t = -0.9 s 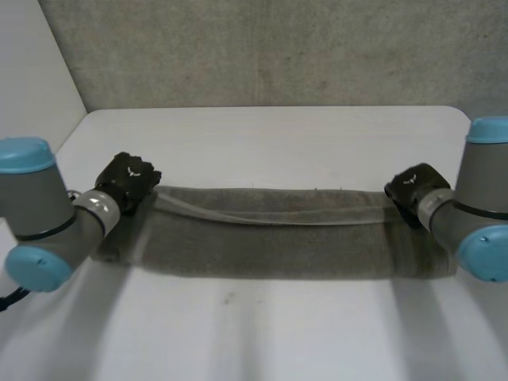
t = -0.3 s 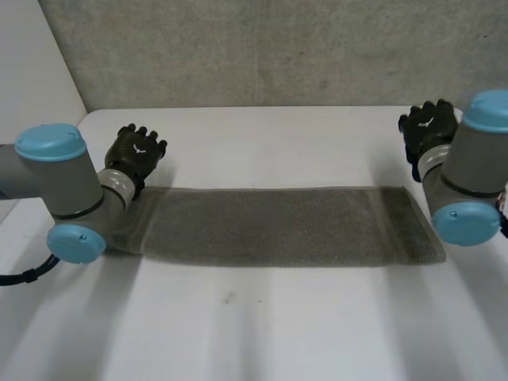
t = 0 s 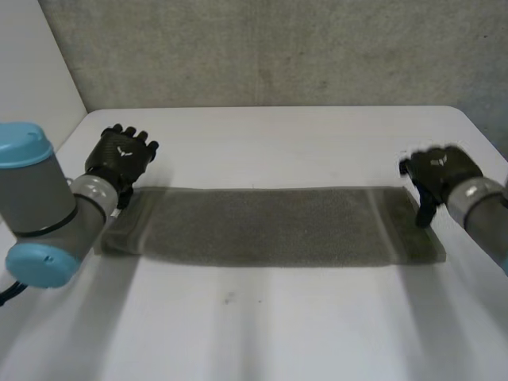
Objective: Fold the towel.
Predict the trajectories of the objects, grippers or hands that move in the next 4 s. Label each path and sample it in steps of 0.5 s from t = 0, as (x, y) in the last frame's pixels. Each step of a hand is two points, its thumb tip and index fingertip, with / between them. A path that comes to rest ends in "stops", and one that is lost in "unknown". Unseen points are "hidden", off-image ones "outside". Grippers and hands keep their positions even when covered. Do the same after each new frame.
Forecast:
gray towel: (272, 226) (272, 226) (320, 234) (281, 235) (258, 236) (259, 235) (267, 236) (259, 244) (247, 248)
left robot hand: (122, 206)/(154, 146) (132, 236)/(152, 167) (132, 238)/(153, 169) (128, 233)/(149, 164) (140, 234)/(163, 162) (174, 247)/(197, 174) (194, 262)/(217, 192) (175, 246)/(195, 171) (191, 249)/(207, 170)
right robot hand: (421, 224)/(402, 169) (427, 260)/(413, 229) (496, 237)/(484, 206) (300, 255)/(283, 232) (220, 256)/(197, 216) (301, 247)/(281, 191) (355, 246)/(345, 217) (272, 272)/(248, 242) (246, 270)/(223, 217)

